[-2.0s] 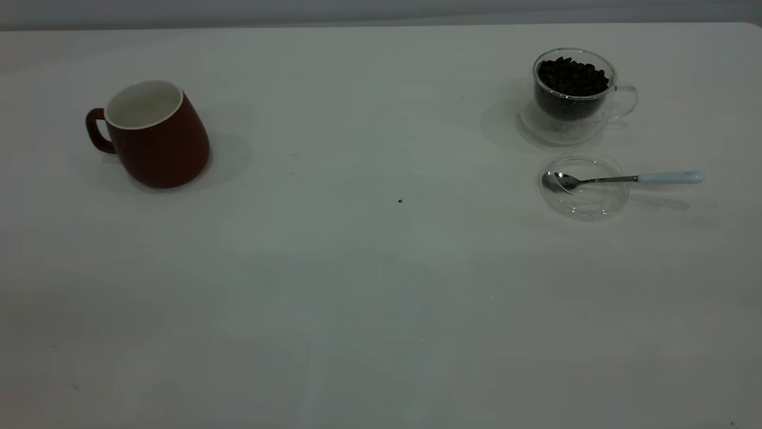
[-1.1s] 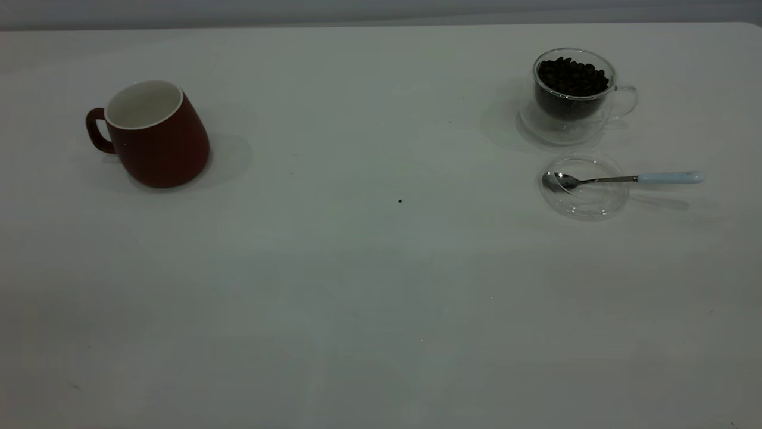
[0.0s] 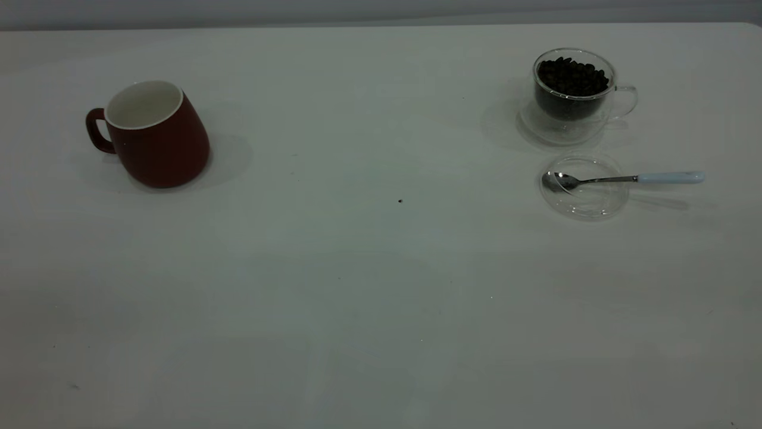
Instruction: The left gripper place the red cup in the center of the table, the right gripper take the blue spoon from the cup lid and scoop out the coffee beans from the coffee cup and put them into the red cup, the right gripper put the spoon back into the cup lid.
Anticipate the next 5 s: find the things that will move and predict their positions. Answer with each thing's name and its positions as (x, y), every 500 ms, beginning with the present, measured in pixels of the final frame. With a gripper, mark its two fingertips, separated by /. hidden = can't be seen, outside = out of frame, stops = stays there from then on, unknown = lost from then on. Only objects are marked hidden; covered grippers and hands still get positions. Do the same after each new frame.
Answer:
robot's left gripper: outside outside outside outside outside outside/(10, 25) outside (50, 51)/(50, 91) (107, 67)/(94, 102) (99, 88)/(83, 122) (112, 125)/(96, 157)

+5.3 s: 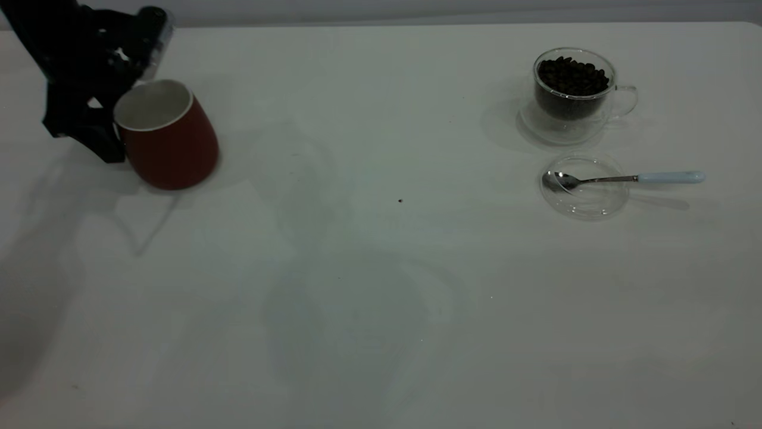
red cup: (164, 135) (239, 138) (305, 136) (327, 138) stops
robot's left gripper: (130, 127)/(116, 160) (203, 133)/(191, 166) (271, 134)/(265, 169) (292, 138)/(289, 173) (282, 113)/(278, 149) outside outside outside outside outside outside

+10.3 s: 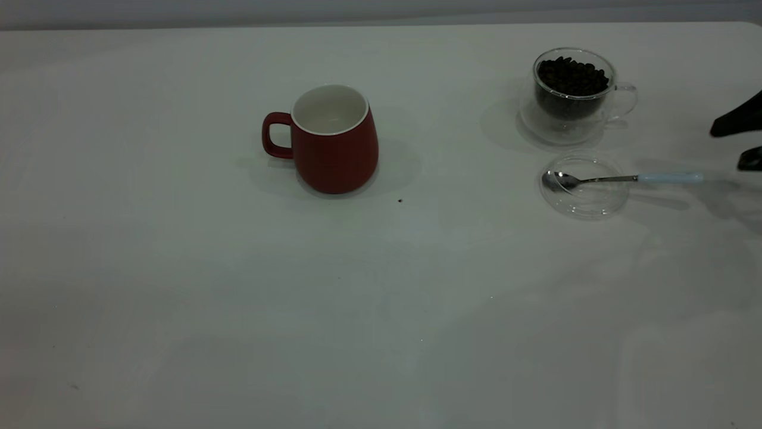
blue-handled spoon: (621, 180) (621, 180) (621, 180) (617, 178) (617, 178) (615, 176) (611, 174) (614, 159) (642, 85) (657, 17) (636, 53)
clear cup lid: (585, 187) (585, 187) (585, 187) (580, 185) (580, 185) (577, 185) (572, 180) (566, 174) stops
robot's right gripper: (716, 127)/(741, 162) (682, 146)/(700, 182) (666, 160)/(682, 196) (644, 163)/(660, 198) (648, 155)/(663, 189) (650, 162)/(660, 185) (647, 167)/(652, 177) (648, 160)/(651, 167) (692, 47)/(695, 55) (703, 2)/(706, 10) (669, 41)/(672, 49)

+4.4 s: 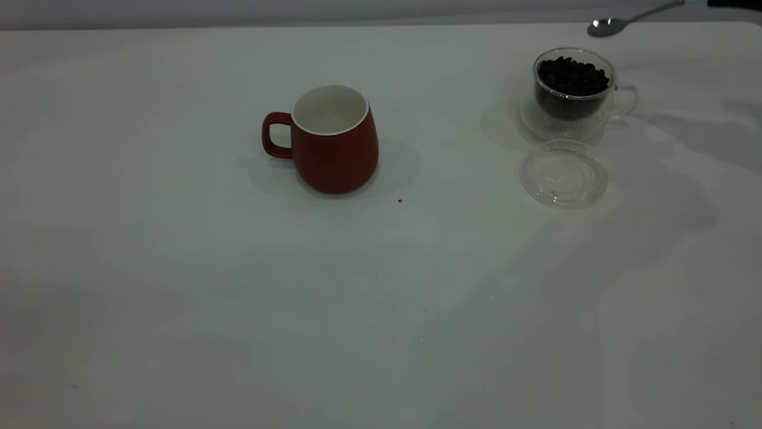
blue-handled spoon: (662, 8) (638, 50) (628, 65) (622, 77) (625, 76) (633, 70) (642, 62) (654, 43) (660, 32) (658, 26) (647, 18)
robot's right gripper: outside (673, 32)/(676, 40) (666, 49)/(668, 57) (659, 61)/(662, 69) (664, 58)/(667, 66) (669, 50)/(671, 58) (681, 46)/(682, 54) (690, 32)/(691, 41) (704, 15)/(704, 24) (702, 13)/(703, 22) (699, 6)/(699, 15)

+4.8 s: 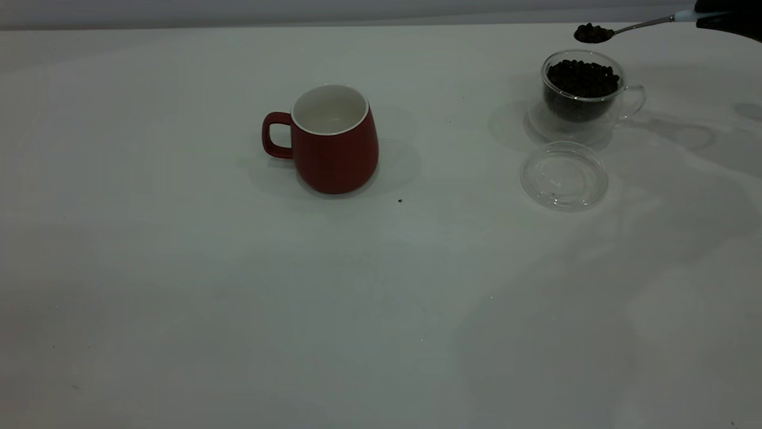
blue-handled spoon: (657, 21) (631, 13) (538, 1) (407, 44) (393, 70) (394, 78) (419, 41) (516, 26) (626, 106) (595, 158) (629, 120)
clear cup lid: (564, 176) (564, 176) (564, 176) (564, 176) (564, 176) (564, 176) (564, 176) (564, 176) (564, 176) (583, 177) (590, 178)
robot's right gripper: (701, 6)/(701, 15) outside/(676, 6) outside (442, 18)/(446, 26) (417, 75)/(422, 81) (424, 40)/(429, 44) (432, 15)/(438, 17) outside (665, 82)/(671, 88) (627, 151)/(631, 158) (649, 83)/(653, 90)

